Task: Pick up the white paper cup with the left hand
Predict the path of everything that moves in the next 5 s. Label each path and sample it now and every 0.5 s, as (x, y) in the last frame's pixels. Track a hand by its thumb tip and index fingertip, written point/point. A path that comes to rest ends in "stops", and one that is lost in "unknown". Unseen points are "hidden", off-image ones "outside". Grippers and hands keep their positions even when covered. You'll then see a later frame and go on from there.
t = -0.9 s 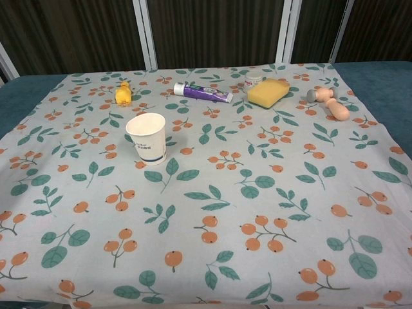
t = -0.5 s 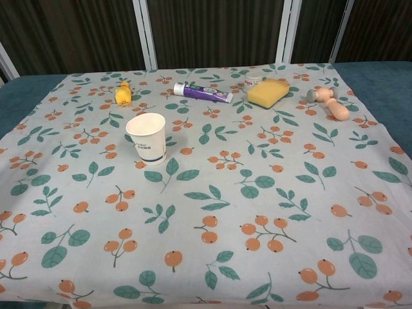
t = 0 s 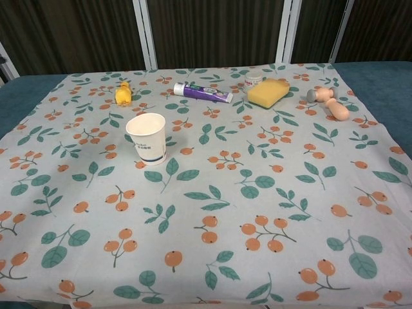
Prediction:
white paper cup: (148, 138) (148, 138) (148, 138) (149, 138) (154, 140) (160, 133) (148, 126) (142, 146) (138, 148) stops
left robot hand: (0, 105)/(6, 61) (95, 127)/(128, 79) (152, 150)/(195, 108) (142, 152)/(180, 119) (146, 150)/(172, 130) (156, 142)/(173, 116) (146, 133)/(155, 110) (140, 154)/(153, 128) (137, 153)/(156, 108) (136, 153)/(174, 115) (140, 170)/(180, 139)

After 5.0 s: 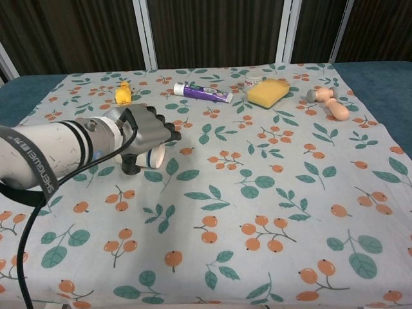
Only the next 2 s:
white paper cup: (138, 148) (138, 151) (159, 128) (150, 118) (149, 140)
left robot hand: (140, 170)/(180, 139) (135, 165)/(162, 147) (160, 142)/(181, 118) (156, 122)/(160, 92) (153, 144)/(157, 115)

